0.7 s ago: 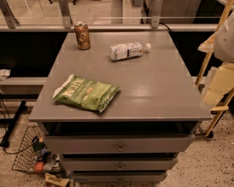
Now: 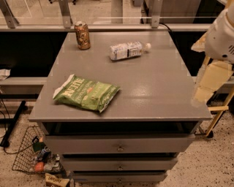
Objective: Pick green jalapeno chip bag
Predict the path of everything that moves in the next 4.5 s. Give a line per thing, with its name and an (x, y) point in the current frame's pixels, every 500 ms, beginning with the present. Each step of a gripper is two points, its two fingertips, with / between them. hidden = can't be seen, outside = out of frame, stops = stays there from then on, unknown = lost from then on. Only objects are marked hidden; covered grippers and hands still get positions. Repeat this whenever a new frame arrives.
green jalapeno chip bag: (86, 93) (86, 93) (86, 93) (86, 93) (86, 93) (86, 93) (86, 93) (87, 91) (89, 83) (91, 66)
robot gripper with yellow fingers: (196, 104)/(191, 49) (142, 95)/(136, 41) (113, 94)/(108, 42) (96, 96)/(95, 48) (79, 99)/(81, 55) (87, 100)/(89, 65) (90, 101)/(92, 76) (92, 101)/(94, 87) (94, 90)/(95, 82) (96, 71)/(97, 64)

